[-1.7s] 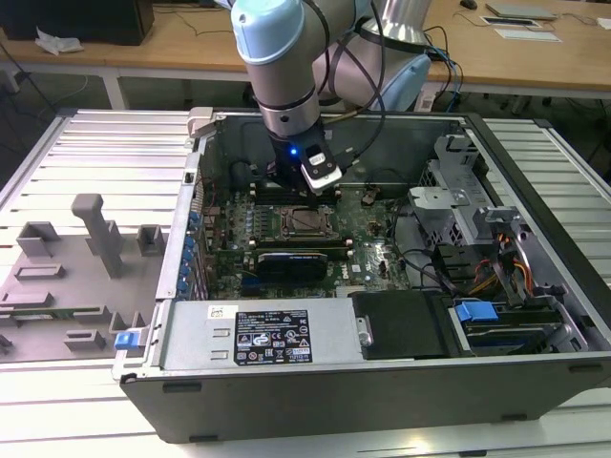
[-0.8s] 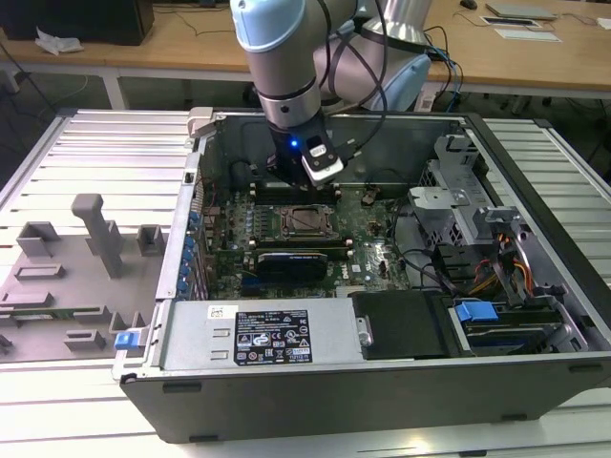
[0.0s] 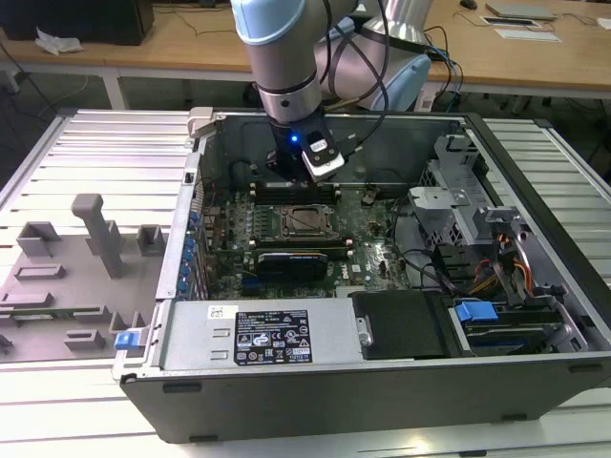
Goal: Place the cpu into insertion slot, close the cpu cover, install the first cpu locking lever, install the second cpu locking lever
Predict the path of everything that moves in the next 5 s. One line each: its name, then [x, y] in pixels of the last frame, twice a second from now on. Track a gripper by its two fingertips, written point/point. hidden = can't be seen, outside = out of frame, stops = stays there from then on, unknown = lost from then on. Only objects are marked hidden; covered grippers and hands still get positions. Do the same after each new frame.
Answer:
gripper: [316, 195]/[316, 195] [315, 195]/[314, 195] [309, 197]/[308, 197] [309, 198]/[309, 198] [309, 201]/[309, 201] [309, 203]/[308, 203] [302, 204]/[302, 204] [305, 204]/[305, 204] [307, 206]/[307, 206] [308, 211]/[307, 211] [308, 217]/[308, 217]

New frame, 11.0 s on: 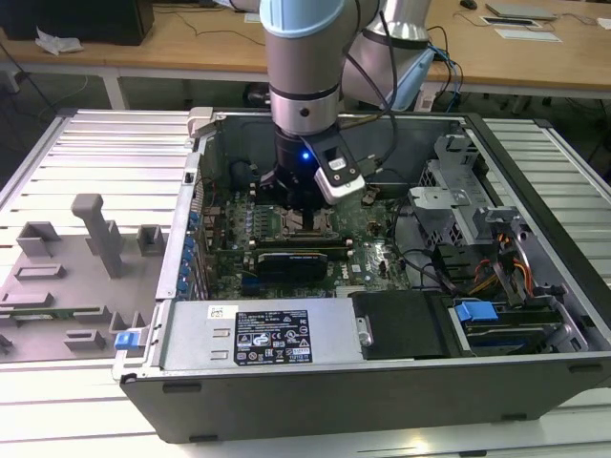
gripper: [309, 226]/[308, 226] [305, 231]/[305, 231] [300, 234]/[299, 234] [299, 234]/[298, 234] [294, 234]/[294, 235] [291, 236]/[291, 236] [287, 237]/[287, 237] [283, 235]/[282, 235] stops

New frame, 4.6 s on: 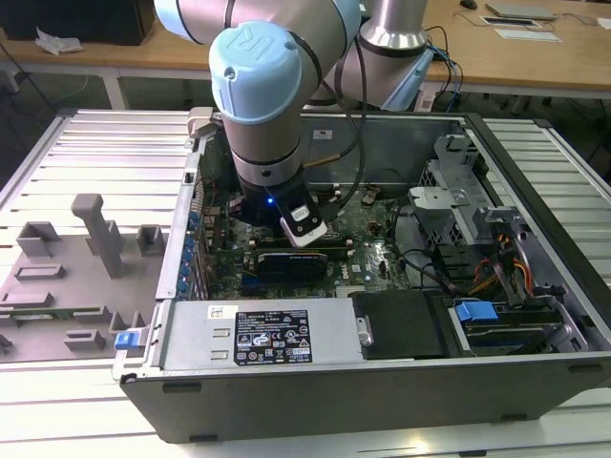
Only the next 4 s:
gripper: [280, 233]/[279, 233] [280, 230]/[279, 230] [280, 224]/[280, 224] [292, 225]/[291, 225] [307, 228]/[306, 228] [306, 222]/[306, 222] [306, 217]/[305, 217] stops

